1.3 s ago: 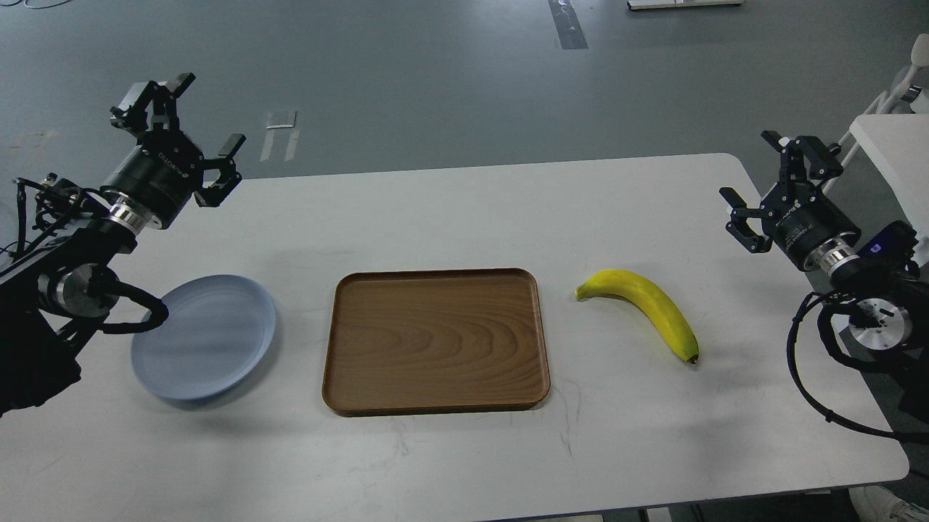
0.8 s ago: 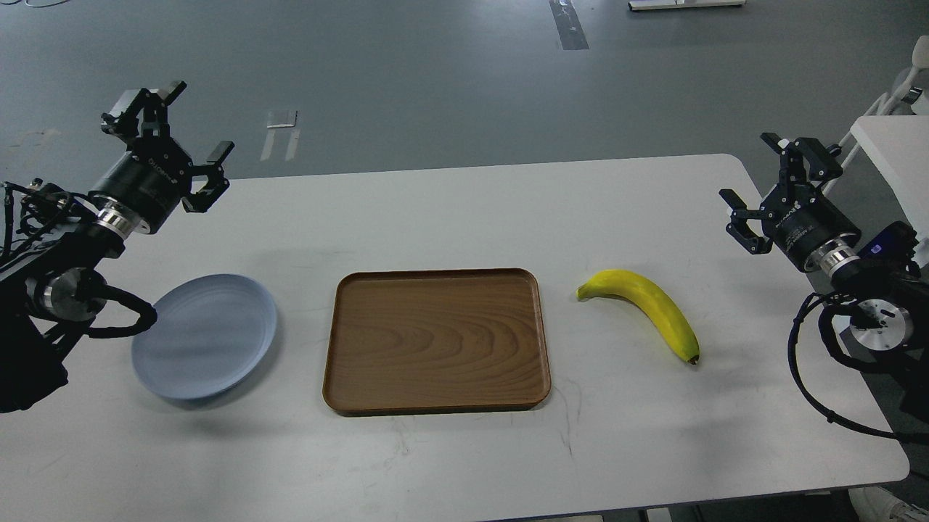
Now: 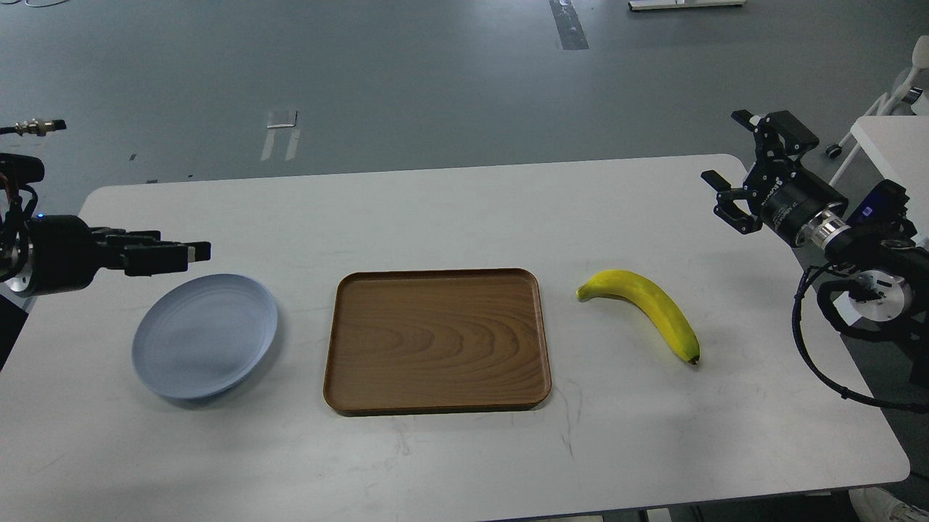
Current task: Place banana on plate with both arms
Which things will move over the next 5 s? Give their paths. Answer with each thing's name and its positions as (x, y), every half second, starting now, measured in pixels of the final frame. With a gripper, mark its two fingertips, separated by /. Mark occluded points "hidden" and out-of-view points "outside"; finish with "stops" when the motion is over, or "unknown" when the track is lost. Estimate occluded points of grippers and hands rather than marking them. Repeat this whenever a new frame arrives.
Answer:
light blue plate: (205, 336) (205, 336) (205, 336) (208, 336) (243, 296) (376, 274) (494, 315) (481, 322) (473, 326) stops
robot's left gripper: (218, 236)/(173, 228) (173, 314)/(124, 303) (169, 328)/(126, 322) (150, 332)/(150, 332) (168, 285)/(168, 285) (344, 193)/(344, 193) (458, 267)/(458, 267) (438, 280)/(437, 279) (456, 242)/(414, 230) (251, 6)/(278, 72) (192, 78)/(234, 134)
robot's right gripper: (740, 109)/(709, 165) (741, 111)/(710, 168) (745, 113)/(714, 169) (746, 114)/(716, 170) (750, 111)/(718, 167) (770, 108)/(738, 165) (830, 98)/(794, 157) (832, 101)/(796, 160) (828, 102)/(792, 161) (768, 125)/(755, 181) (661, 213)/(703, 217)

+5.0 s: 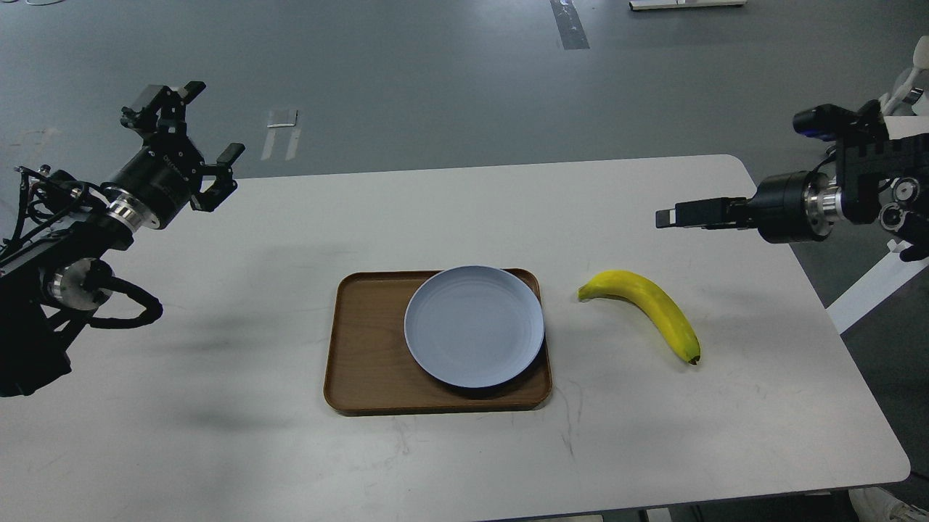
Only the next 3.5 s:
yellow banana: (647, 306) (647, 306) (647, 306) (638, 255) (513, 253) (468, 296) (473, 300) (480, 300)
robot's left gripper: (192, 76)/(234, 133) (186, 69)/(228, 126) (185, 66)/(228, 124) (174, 59)/(218, 117) (167, 54)/(212, 112) (167, 51)/(213, 110) (165, 45)/(211, 104) (176, 49)/(221, 108)
robot's right gripper: (658, 219)/(700, 220) (651, 290)/(692, 267) (660, 303)/(662, 302) (649, 256)/(649, 256) (523, 241)/(523, 241) (469, 309)/(491, 288) (464, 230)/(505, 213) (617, 42)/(622, 95)

